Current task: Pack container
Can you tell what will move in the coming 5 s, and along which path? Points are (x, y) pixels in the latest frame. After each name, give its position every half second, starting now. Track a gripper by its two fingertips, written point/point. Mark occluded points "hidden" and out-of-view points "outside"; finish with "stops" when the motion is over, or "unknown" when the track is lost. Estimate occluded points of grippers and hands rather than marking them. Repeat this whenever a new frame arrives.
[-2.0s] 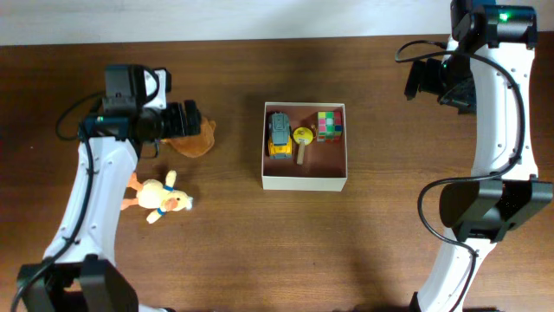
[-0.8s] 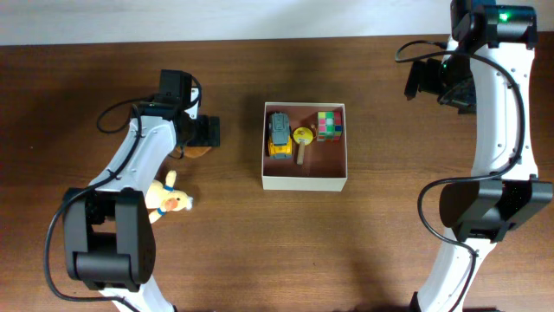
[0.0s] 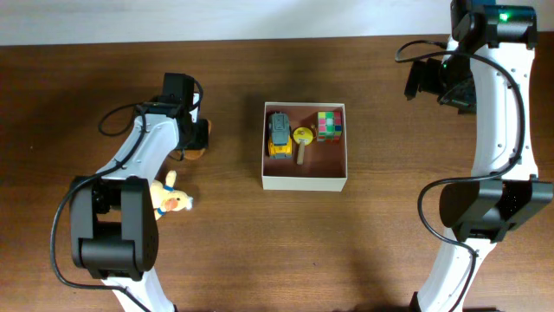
brown plush animal: (190, 139) (189, 137) (233, 140) (277, 143) (301, 150) (287, 163) stops
robot's left gripper: (188, 141)/(196, 141) (191, 139)/(193, 139) (196, 125)/(200, 125) (266, 133)/(270, 133) (299, 148)/(303, 149) (286, 161)/(290, 162) (281, 161)/(292, 162) (275, 154)/(306, 158) (274, 159)/(294, 163) (192, 132)/(224, 127) (147, 163)/(191, 154)

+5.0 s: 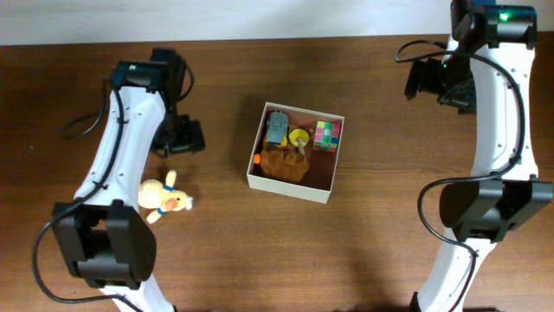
yellow plush duck: (158, 196) (158, 196) (158, 196) (159, 198) (172, 185) (191, 162) (211, 140) (273, 133) (318, 156) (321, 165) (319, 165)
robot's left gripper: (147, 163)/(191, 154) (145, 204)/(188, 197) (146, 189)/(186, 187) (161, 194)/(171, 194) (168, 191)/(168, 191) (176, 157)/(176, 157) (201, 132)/(201, 132) (277, 111)/(277, 111) (319, 144)/(319, 144) (319, 155)/(319, 155) (300, 144)/(323, 165)

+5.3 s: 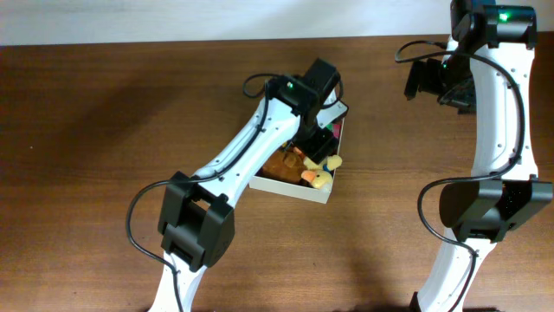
robot's left gripper: (301, 134)/(324, 154) (307, 155)/(307, 155) (321, 175)/(321, 175) (326, 177)/(326, 177) (322, 183)/(322, 183) (323, 174)/(323, 174) (323, 163)/(323, 163) (320, 166)/(320, 166) (317, 164)/(317, 164) (266, 109)/(303, 124) (175, 96)/(219, 90)

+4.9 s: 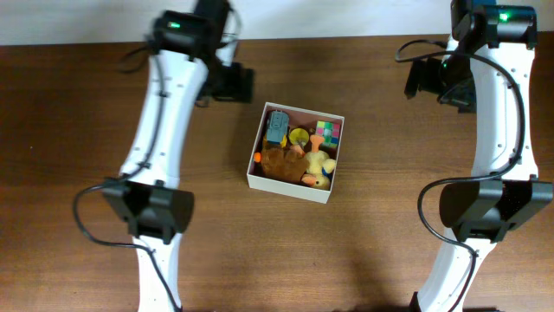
multicoloured puzzle cube: (327, 134) (327, 134) (327, 134) (326, 134) (323, 131) (319, 129) stops
robot's left gripper: (202, 98)/(245, 97) (116, 95)/(161, 79) (111, 97)/(155, 81) stops
robot's right gripper: (409, 96)/(454, 109) (389, 100)/(433, 104) (359, 125)/(402, 120) (344, 149)/(384, 145) (336, 137)/(374, 133) (335, 136)/(373, 132) (341, 118)/(381, 112) (345, 125)/(385, 118) (390, 87)/(444, 84) (430, 113)/(488, 118) (395, 170)/(445, 162)

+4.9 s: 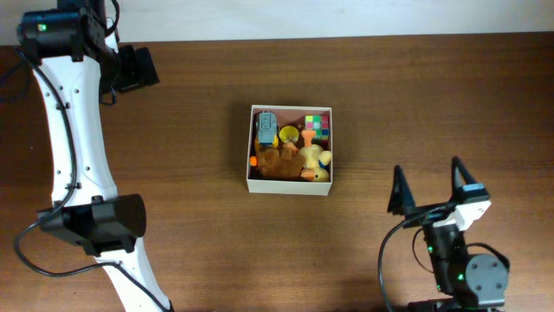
robot's left gripper: (107, 97)/(152, 82) (107, 97)/(152, 82) (107, 97)/(152, 82) (107, 97)/(152, 82) (107, 97)/(152, 82) (72, 42)/(123, 22) (72, 105)/(125, 88) (120, 183)/(165, 174) (129, 198)/(172, 190) (133, 202)/(176, 195) (133, 202)/(176, 195)
robot's right gripper: (399, 165)/(448, 159) (385, 186)/(430, 177) (378, 194)/(420, 188) stops

